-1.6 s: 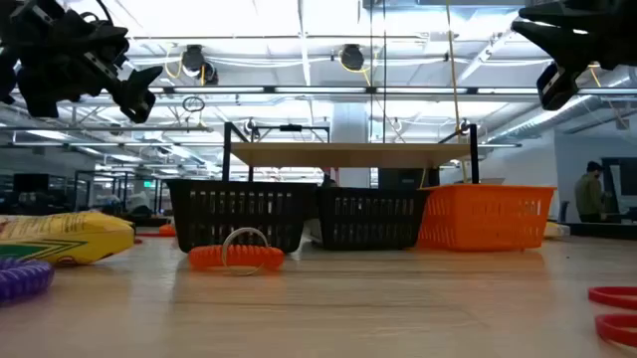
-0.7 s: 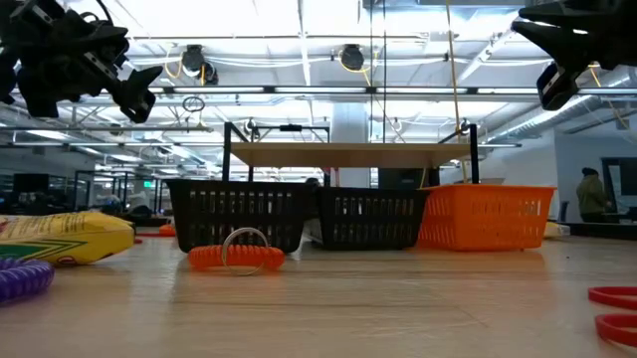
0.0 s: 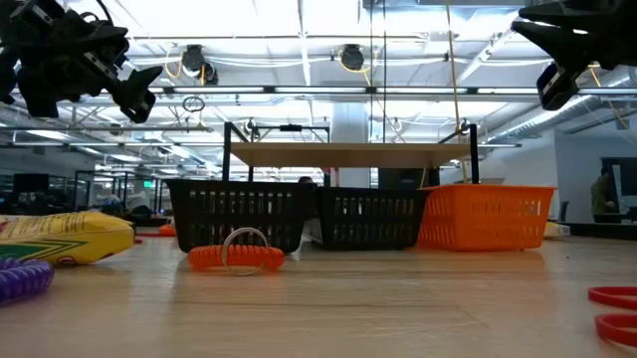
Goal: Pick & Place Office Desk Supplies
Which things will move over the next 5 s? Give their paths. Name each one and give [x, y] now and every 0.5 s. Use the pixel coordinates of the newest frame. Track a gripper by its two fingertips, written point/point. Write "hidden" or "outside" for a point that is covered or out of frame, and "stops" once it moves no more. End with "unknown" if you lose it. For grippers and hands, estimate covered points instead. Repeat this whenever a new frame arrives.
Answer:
robot's left gripper: [162, 69]/[127, 32] [162, 69]/[126, 32] [172, 68]/[140, 40] [185, 74]/[166, 49] [190, 88]/[185, 66] [193, 79]/[192, 73] [205, 63]/[205, 63] [191, 61]/[191, 61] [139, 109]/[140, 108] [147, 135]/[144, 133] [154, 179]/[139, 183]
robot's right gripper: [521, 33]/[516, 41] [521, 33]/[516, 41] [510, 25]/[507, 32] [503, 41]/[501, 46] [497, 65]/[496, 68] [488, 77]/[488, 79] [489, 55]/[489, 58] [490, 60]/[489, 62] [490, 56]/[489, 59] [498, 36]/[496, 40] [496, 48]/[494, 51]

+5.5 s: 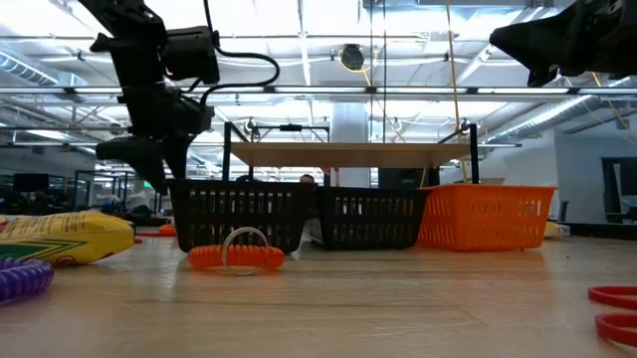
robot's left gripper: [185, 183]/[169, 194] [183, 196]/[167, 207] [185, 200]/[168, 211] [189, 200]/[174, 211] [186, 204]/[171, 213] [179, 210]/[166, 218] [182, 219]/[167, 229] [185, 217]/[171, 227] [192, 213]/[179, 224] [202, 210]/[190, 222] [198, 217]/[194, 220]
robot's right gripper: [496, 50]/[493, 53] [494, 61]/[491, 64] stops

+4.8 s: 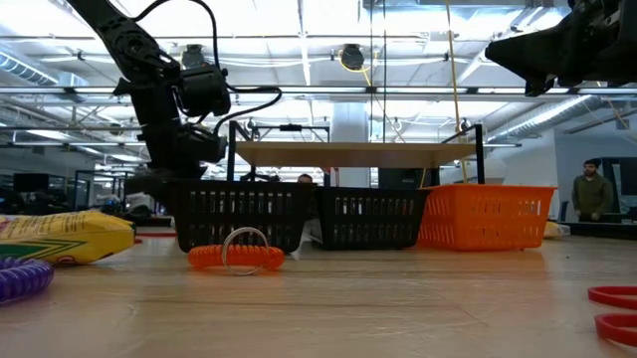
robot's left gripper: [201, 212]/[191, 221] [191, 219]/[191, 219] [203, 207]/[203, 207] [180, 202]/[179, 202] [185, 198]/[173, 206] [190, 199]/[179, 207] [196, 198]/[186, 206] [178, 212]/[167, 219] [186, 209]/[177, 217] [187, 213]/[178, 222] [191, 213]/[183, 222]

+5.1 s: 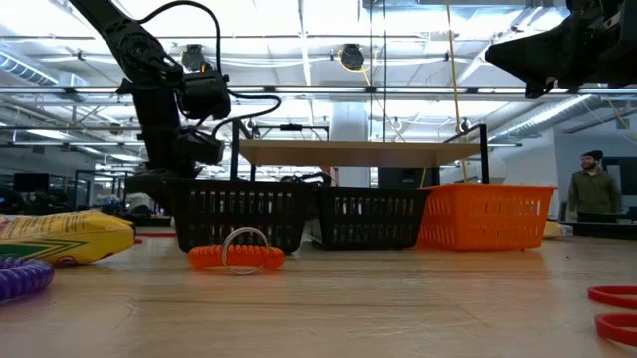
orange spiral wrist coil: hidden [178, 230] [177, 225] hidden [190, 130] [193, 72] [202, 69] [211, 66] [225, 73] [238, 87] hidden
robot's left gripper: [193, 212]/[185, 221] [191, 231]/[183, 240] [186, 232]/[185, 232] [182, 209]/[182, 209] [197, 133]/[197, 133] [222, 27]/[222, 27] outside [226, 39]/[226, 39] [246, 86]/[246, 86] [253, 106]/[253, 102] [254, 112]/[254, 106]
robot's right gripper: [493, 66]/[490, 69] [493, 66]/[490, 69] [491, 70]/[489, 73] [491, 70]/[489, 73] [491, 70]/[489, 73] [491, 69]/[489, 72] [491, 71]/[488, 74] [478, 100]/[476, 102] [474, 84]/[472, 86] [470, 57]/[468, 60] [470, 57]/[468, 60]

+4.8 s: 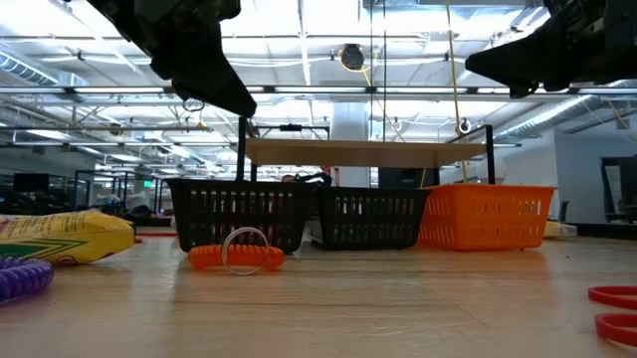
robot's left gripper: [256, 111]/[257, 106] [217, 135]/[216, 130] [132, 158]/[134, 155] [88, 205]/[91, 207] [100, 207]/[104, 207] [94, 229]/[96, 231] [108, 228]/[111, 230] [109, 227]/[113, 229] [126, 215]/[130, 218] [106, 214]/[107, 217] [90, 244]/[92, 246]

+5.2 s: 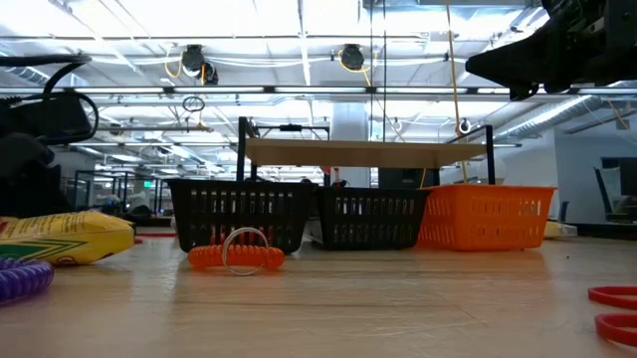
large red rubber band: [95, 244] [102, 242] [124, 217] [189, 115] [235, 53] [282, 51] [301, 82] [316, 92] [335, 92] [343, 89] hidden
robot's left gripper: [90, 245]/[91, 247] [96, 242]/[96, 242] [143, 180]/[143, 180] [194, 33]/[194, 33] outside outside [311, 12]/[311, 12] [326, 22]/[326, 22] [327, 23]/[328, 23] stops
robot's right gripper: [471, 59]/[468, 61] [471, 59]/[468, 61] [470, 59]/[468, 61] [470, 57]/[468, 60] [479, 3]/[475, 8] [463, 4]/[460, 9] outside outside outside stops

